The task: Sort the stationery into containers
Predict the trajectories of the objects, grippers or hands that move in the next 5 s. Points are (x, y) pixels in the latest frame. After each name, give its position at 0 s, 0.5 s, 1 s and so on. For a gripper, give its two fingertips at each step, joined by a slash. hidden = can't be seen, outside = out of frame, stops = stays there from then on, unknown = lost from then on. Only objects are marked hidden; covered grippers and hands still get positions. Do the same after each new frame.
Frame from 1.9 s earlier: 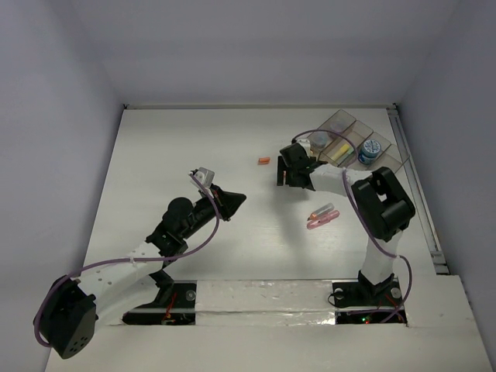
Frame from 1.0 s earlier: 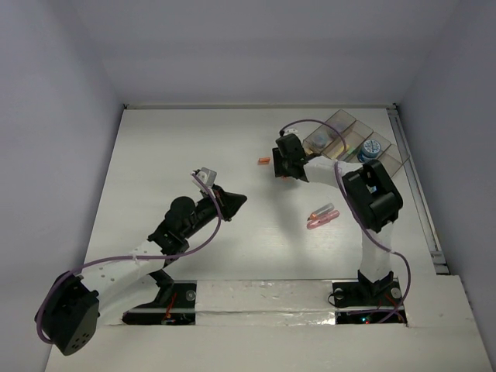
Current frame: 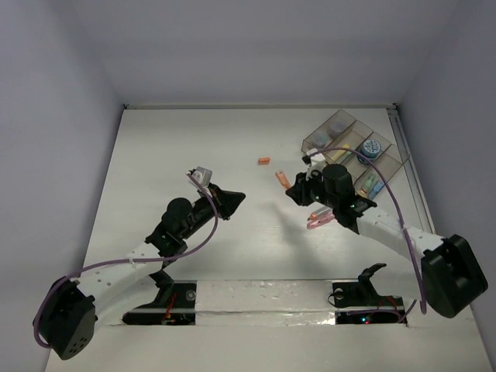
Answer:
orange correction tape: (284, 181) (330, 169) hidden hidden hidden (373, 182) stops
grey highlighter with orange tip: (321, 212) (321, 212) (321, 212) (321, 212) (321, 212) (321, 212) (320, 212) (313, 208) (302, 200) (291, 200) (276, 210)
robot's right gripper: (286, 191)/(289, 189) (329, 178)/(334, 179) (372, 179)/(376, 182) (369, 176)/(384, 188) (350, 182)/(353, 183) (314, 206)/(329, 212) (310, 209)/(323, 214) (304, 202)/(317, 206) (292, 194)/(299, 194) (291, 196)/(296, 195) (261, 211)/(264, 208)

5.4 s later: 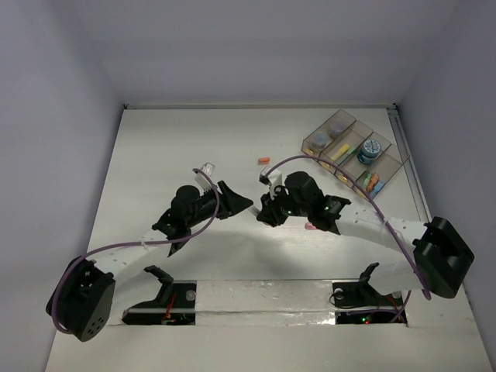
grey highlighter with orange tip: (261, 216) (259, 219) (256, 219) (248, 209) (241, 197) (238, 195) (238, 196) (240, 210) (243, 232) (243, 245) (239, 243)
robot's left gripper: (246, 203)/(252, 201) (247, 210)/(252, 208) (251, 209)/(252, 208) (234, 187)/(235, 187) (226, 185)/(226, 186) (227, 185)/(228, 186) (228, 186)/(228, 187) (228, 197)/(231, 203) (228, 231)/(233, 237) (232, 246)/(234, 251) (234, 251)/(234, 252)
robot's right gripper: (256, 217)/(259, 213) (253, 222)/(256, 217) (253, 220)/(256, 215) (252, 208)/(270, 192) (247, 210)/(252, 191) (241, 204)/(241, 192) (237, 198)/(238, 196) (237, 206)/(237, 204) (253, 240)/(252, 238) (243, 246)/(243, 244) (237, 244)/(237, 243)

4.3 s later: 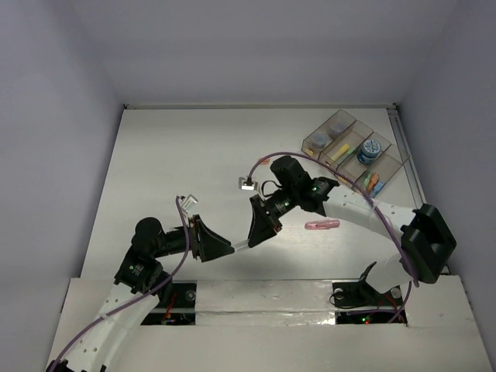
grey highlighter with orange tip: (244, 245) (241, 244) (237, 243) (228, 211) (221, 191) (217, 192) (217, 195) (217, 195) (217, 194) (221, 192) (236, 179)
orange highlighter cap: (264, 160) hidden hidden hidden (264, 160) (264, 160) (264, 160) (263, 160) (262, 159) (266, 168) (277, 154)
robot's left gripper: (231, 243)/(234, 248) (233, 250)/(235, 252) (233, 250)/(234, 251) (228, 221)/(230, 222) (217, 199)/(219, 200) (215, 202)/(218, 204) (215, 204)/(218, 205) (216, 204)/(218, 206) (215, 204)/(217, 206) (215, 203)/(217, 205) (237, 193)/(238, 193)
robot's right gripper: (248, 245)/(247, 243) (237, 243)/(236, 241) (237, 243)/(236, 241) (248, 184)/(257, 172) (261, 167)/(269, 169) (256, 157)/(269, 165) (262, 154)/(270, 161) (263, 152)/(269, 157) (261, 154)/(266, 157) (264, 160)/(267, 162) (273, 147)/(276, 148)

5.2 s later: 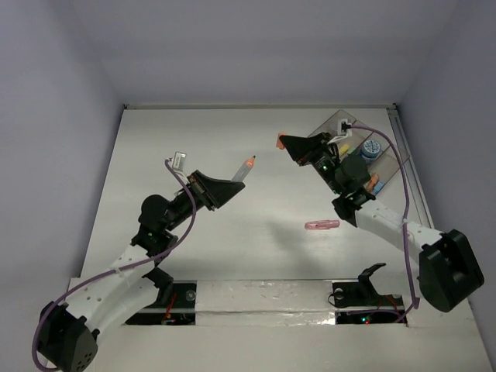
grey highlighter with orange tip: (243, 171) (251, 169) (254, 169) (256, 171) (256, 171) (255, 170) (254, 170) (251, 169) (249, 169) (247, 172) (244, 175)
orange highlighter cap: (281, 140) (277, 140) (274, 139) (269, 143) (266, 147) (267, 149) (265, 151) (264, 151) (264, 152) (258, 153) (245, 157)
robot's left gripper: (242, 182)/(243, 183) (253, 179)/(252, 178) (253, 179)/(253, 179) (257, 182)/(256, 181) (256, 181)/(255, 181) (255, 180)/(254, 180) (254, 178)/(254, 178) (249, 175)/(249, 177) (245, 174)/(246, 176) (251, 181)/(252, 182) (255, 186)/(255, 187)
robot's right gripper: (282, 135)/(284, 135) (283, 131)/(284, 131) (276, 134)/(277, 134) (269, 137)/(269, 137) (268, 140)/(269, 139) (267, 144)/(267, 143) (265, 147)/(265, 147) (265, 148)/(264, 147) (265, 149)/(264, 149) (253, 146)/(254, 145) (241, 153)/(242, 152)

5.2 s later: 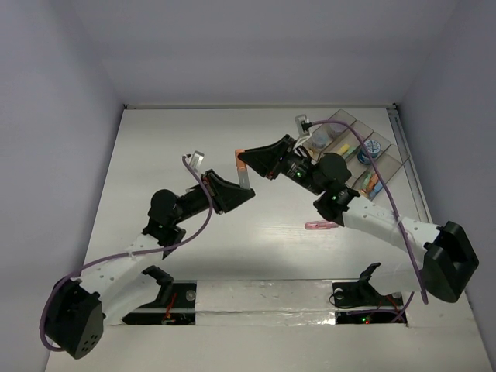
grey highlighter with orange tip: (243, 176) (242, 186) (245, 194) (246, 198) (245, 205) (246, 208) (241, 201) (226, 175) (205, 148) (214, 175) (219, 191)
orange highlighter cap: (240, 158) (237, 169) (245, 177) (243, 181) (244, 190) (246, 194) (240, 185) (222, 160) (193, 135) (205, 162) (212, 179)
robot's left gripper: (253, 188)/(253, 190) (252, 198)/(253, 200) (251, 205)/(252, 207) (254, 209)/(255, 211) (250, 217)/(251, 219) (251, 219)/(252, 221) (248, 220)/(249, 222) (233, 163)/(235, 165) (222, 147)/(224, 150) (229, 188)/(230, 190) (233, 203)/(234, 206)
robot's right gripper: (238, 156)/(239, 155) (235, 169)/(237, 166) (244, 177)/(245, 174) (242, 181)/(242, 179) (243, 191)/(244, 188) (246, 196)/(246, 194) (243, 198)/(243, 195) (250, 248)/(250, 248) (257, 265)/(257, 265) (259, 214)/(264, 190) (225, 183)/(231, 166)

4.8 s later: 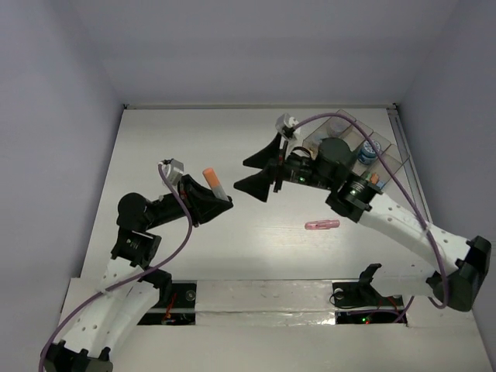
grey highlighter with orange tip: (218, 190) (220, 192) (222, 192) (223, 190) (222, 189) (267, 161) (326, 142) (344, 145) (344, 151) (342, 155) (342, 155)
orange highlighter cap: (211, 177) (213, 180) (215, 179) (217, 178) (217, 177) (267, 144) (334, 127) (357, 130) hidden (350, 149) (350, 149)
robot's left gripper: (232, 199)/(233, 202) (234, 203)/(234, 206) (234, 201)/(235, 204) (235, 201)/(236, 204) (235, 201)/(236, 203) (232, 195)/(236, 209) (227, 199)/(236, 218) (221, 201)/(235, 218) (219, 200)/(234, 216) stops
robot's right gripper: (234, 184)/(242, 163) (224, 189)/(225, 175) (229, 194)/(228, 179) (221, 195)/(219, 188) (219, 188)/(218, 187) (257, 154)/(258, 153) (331, 131)/(333, 131) (348, 136)/(349, 138) (345, 136)/(353, 146) (355, 135)/(356, 136) (313, 195)/(327, 201)

